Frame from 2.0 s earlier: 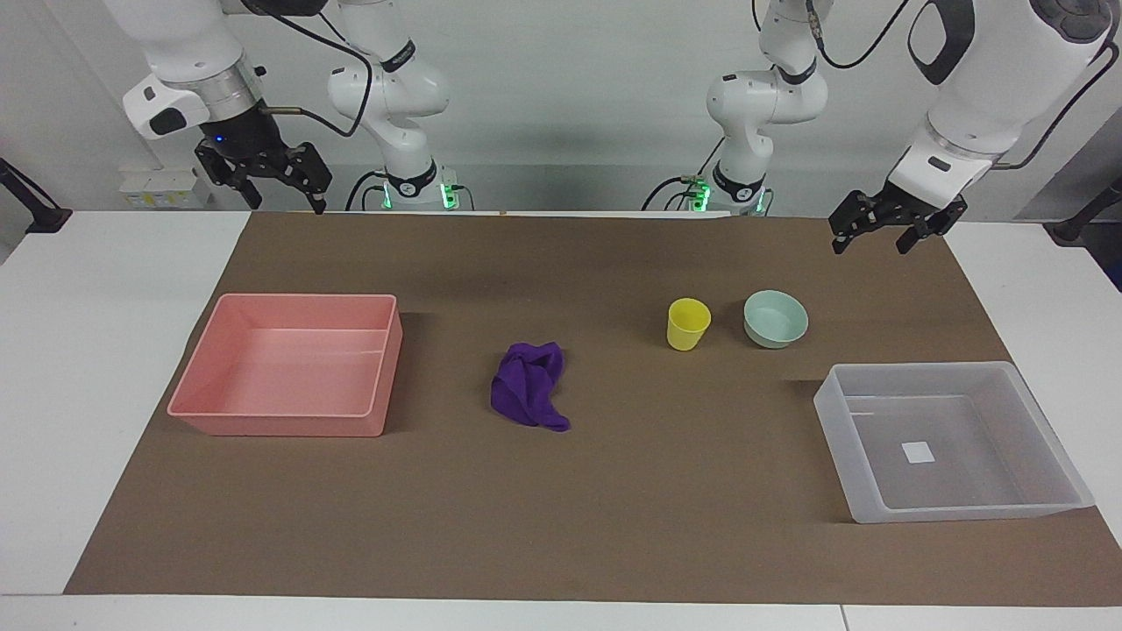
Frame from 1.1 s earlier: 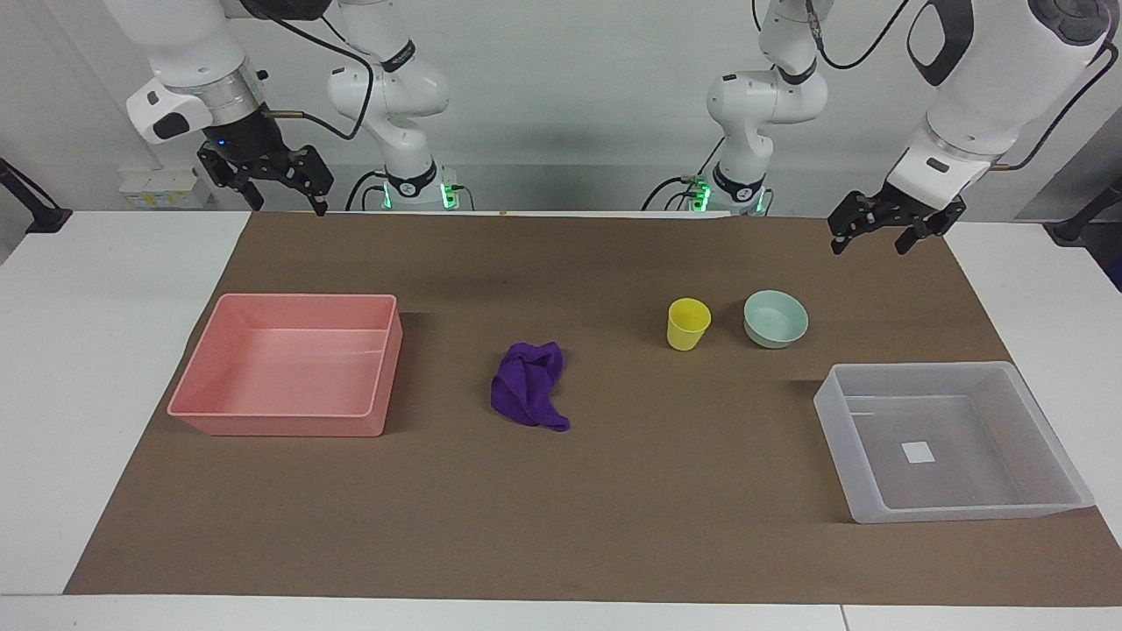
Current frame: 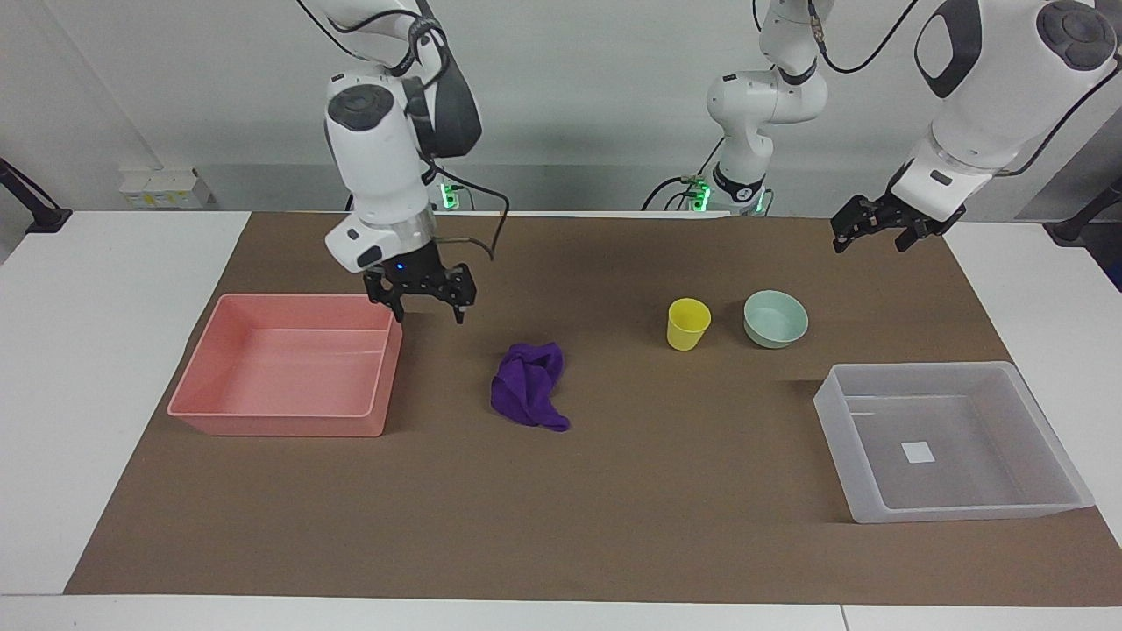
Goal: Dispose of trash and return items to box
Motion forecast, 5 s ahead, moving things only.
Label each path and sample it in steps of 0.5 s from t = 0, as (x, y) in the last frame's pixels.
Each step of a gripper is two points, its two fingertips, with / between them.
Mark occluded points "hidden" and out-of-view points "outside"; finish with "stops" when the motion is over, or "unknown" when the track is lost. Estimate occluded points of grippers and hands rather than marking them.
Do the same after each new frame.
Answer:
purple cloth: (529, 386) (531, 386) (531, 384) (504, 372) (386, 312) (296, 340) (306, 367) stops
pale green bowl: (775, 319) (775, 319) (775, 319) (775, 317) (783, 304) (865, 310) (937, 406) (936, 430) (918, 441) (908, 447) (908, 447)
robot's left gripper: (820, 280)/(871, 276) (780, 293)/(826, 293) (769, 312)/(813, 314) (782, 319)/(796, 320) (806, 308)/(808, 308) (888, 311)/(890, 311) (966, 406)/(968, 405) (938, 434)/(941, 433) (936, 436)/(966, 432) (879, 370)/(929, 370) (745, 308)/(795, 313)
robot's right gripper: (478, 369)/(528, 370) (514, 390)/(541, 390) (521, 388)/(523, 388) (475, 344)/(477, 344) (364, 294)/(367, 295) (273, 330)/(276, 330) (287, 364)/(289, 364) (290, 366)/(316, 369) (303, 333)/(353, 342) (267, 248)/(323, 257) (241, 205)/(302, 211)

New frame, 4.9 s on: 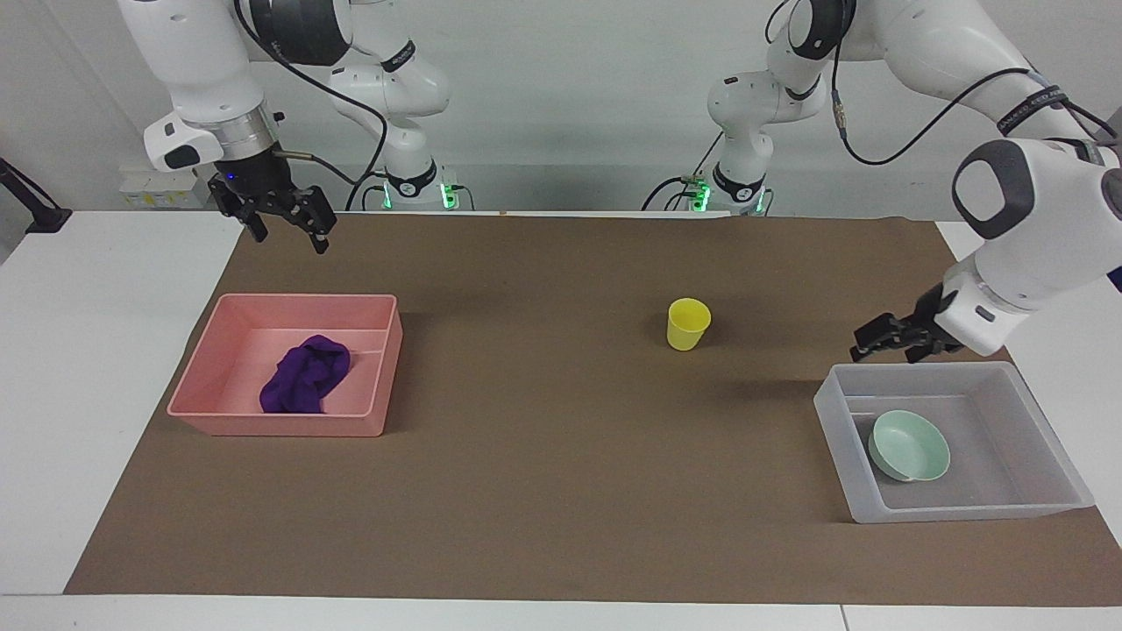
yellow cup: (687, 324) (687, 324) (687, 324) (687, 321) (692, 322) (861, 357) (936, 407) (922, 424) (913, 432) stops
robot's left gripper: (770, 315)/(822, 321) (686, 307)/(732, 312) (690, 316)/(724, 318) (701, 322)/(703, 322) (766, 316)/(768, 316) (880, 347)/(882, 346) (954, 402)/(955, 401) (928, 419)/(932, 418) (930, 421)/(971, 409) (915, 335)/(971, 326) (892, 275)/(951, 268)

